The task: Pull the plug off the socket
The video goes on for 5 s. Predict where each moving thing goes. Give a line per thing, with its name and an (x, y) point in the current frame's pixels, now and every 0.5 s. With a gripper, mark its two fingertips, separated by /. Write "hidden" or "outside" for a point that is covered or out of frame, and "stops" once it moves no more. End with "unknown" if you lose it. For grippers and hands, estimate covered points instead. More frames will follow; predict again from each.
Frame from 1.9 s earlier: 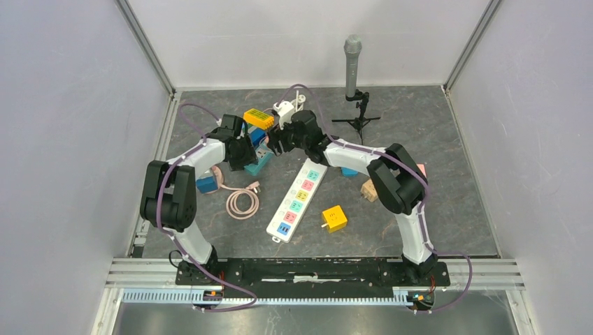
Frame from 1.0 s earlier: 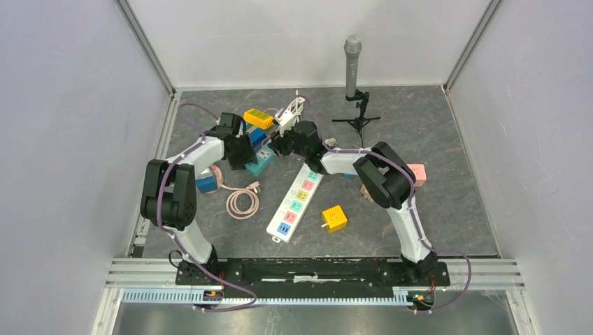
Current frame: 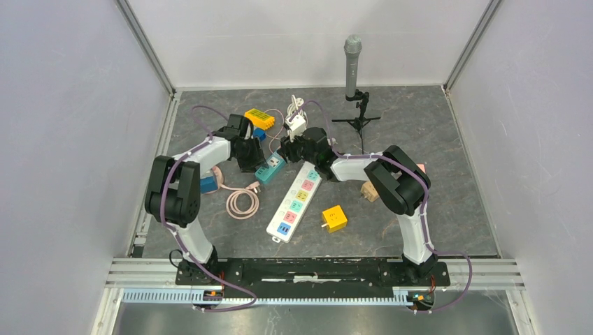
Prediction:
small salmon charger plug: hidden hidden (283, 149) hidden hidden (306, 143) (306, 143) hidden (306, 143) stops
robot's left gripper: (257, 171)/(268, 167) (256, 170)/(267, 167) (256, 170)/(267, 167) (256, 169)/(266, 166) (251, 151)/(274, 146) (234, 135)/(260, 130) (211, 141)/(238, 133) (186, 148)/(212, 136) (174, 155)/(193, 133) (176, 166)/(194, 142) (170, 175)/(189, 151)
robot's right gripper: (278, 151)/(286, 144) (279, 149)/(287, 143) (279, 147)/(287, 142) (275, 133)/(284, 127) (300, 123)/(309, 119) (303, 139)/(313, 136) (296, 142)/(311, 137) (258, 156)/(272, 141) (220, 180)/(228, 160) (204, 179)/(210, 157) (200, 181)/(203, 166)

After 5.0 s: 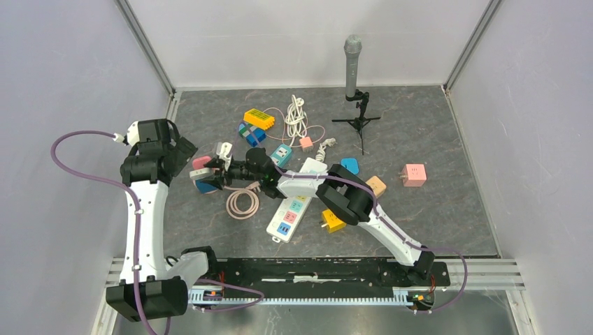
dark blue cube socket: (206, 182) (212, 184) (230, 191) (236, 192) (239, 192) (239, 192) (238, 190) (237, 187) stops
white plug adapter: (202, 173) (208, 175) (225, 182) (231, 182) (235, 180) (235, 180) (235, 178) (235, 169) (236, 149) (271, 147) (335, 167)
bright pink plug adapter: (203, 164) (214, 165) (232, 172) (240, 172) (243, 172) stops
pale pink round socket with coiled cord: (235, 194) (239, 201) (256, 210) (260, 212) (261, 212) (261, 212) (261, 210) stops
robot's left gripper: (170, 175)/(189, 151) (172, 176)/(191, 153) (184, 185)/(204, 165) (200, 201)/(216, 186) (223, 203)/(233, 191) (226, 203)/(235, 192) (226, 200)/(233, 191) (226, 195)/(233, 187) (225, 194)/(232, 185) (216, 169)/(229, 155) (203, 175)/(224, 158)
robot's right gripper: (200, 180)/(203, 167) (211, 178)/(211, 175) (231, 187)/(231, 184) (235, 184)/(236, 181) (238, 181)/(239, 180) (239, 179)/(240, 178) (239, 178)/(240, 177) (240, 172)/(241, 171) (240, 148)/(240, 147) (275, 147)/(276, 146) (339, 168)/(342, 168)

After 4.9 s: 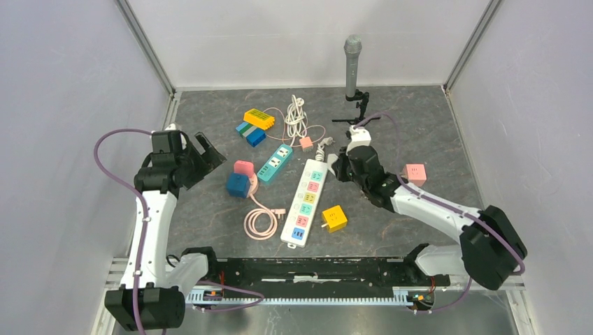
white plug adapter: (334, 164) (342, 184) stops
robot's left gripper: (203, 175)/(224, 158) (202, 176)/(223, 159) (202, 182)/(224, 165) (212, 190)/(233, 175) (222, 199)/(240, 185) (224, 202)/(240, 189) (224, 198)/(240, 186) (226, 196)/(239, 186) (228, 196)/(240, 186) (233, 195)/(242, 186) (235, 193)/(246, 183)
robot's right gripper: (334, 164)/(337, 164) (344, 186)/(346, 186) (337, 171)/(353, 170) (289, 159)/(303, 152) (254, 160)/(267, 156) (248, 164)/(255, 160) (246, 169)/(251, 165) (243, 169)/(249, 165) (245, 166)/(245, 166) (249, 164)/(250, 163) (253, 164)/(255, 164)

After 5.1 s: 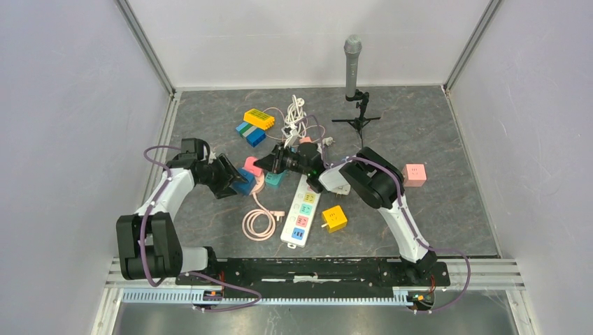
bright pink plug adapter: (253, 167) (254, 167) (254, 167) (252, 165) (251, 162) (263, 152) (263, 158) (255, 161) stops
robot's left gripper: (236, 193)/(247, 182) (237, 191)/(247, 180) (233, 189)/(244, 177) (234, 190)/(244, 179) (234, 190)/(244, 179) (228, 183)/(242, 169) (221, 183)/(240, 166) (216, 180)/(235, 164) (231, 185)/(251, 172) (233, 188)/(252, 176) (234, 191)/(252, 180)
robot's right gripper: (255, 164)/(256, 164) (254, 164)/(255, 164) (256, 165)/(258, 165) (253, 162)/(254, 162) (254, 159)/(255, 158) (267, 146)/(269, 145) (259, 151)/(262, 151) (261, 154)/(271, 153) (265, 152)/(277, 147) (258, 170)/(264, 167) (255, 175)/(263, 171)

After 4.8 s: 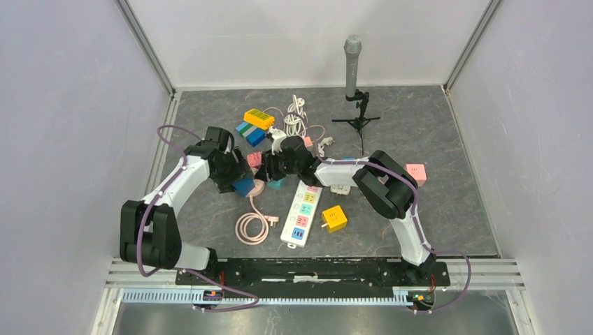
robot's right gripper: (256, 176)/(264, 172) (255, 176)/(262, 172) (252, 178)/(260, 173) (255, 181)/(261, 175) (257, 183)/(262, 179) (258, 192)/(265, 186) stops

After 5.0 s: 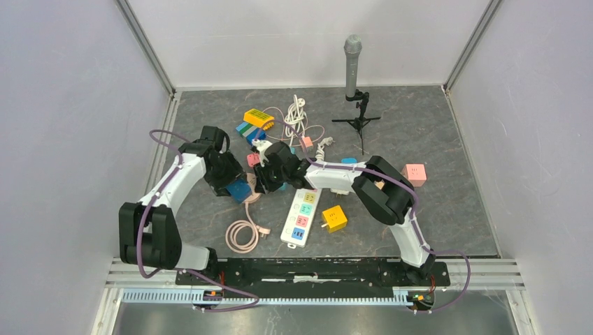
pale pink round socket with coiled cord: (246, 215) (246, 215) (247, 215) (245, 214) (243, 216) (241, 216) (239, 218) (236, 218) (234, 217) (244, 212) (247, 210)
robot's left gripper: (232, 193)/(248, 181) (232, 193)/(247, 181) (231, 195)/(248, 182) (233, 193)/(249, 183) (232, 195)/(248, 185) (232, 195)/(248, 186) (231, 195)/(247, 187) (227, 194)/(244, 186) (226, 193)/(244, 185) (244, 184)/(248, 182) (233, 174)/(241, 170)

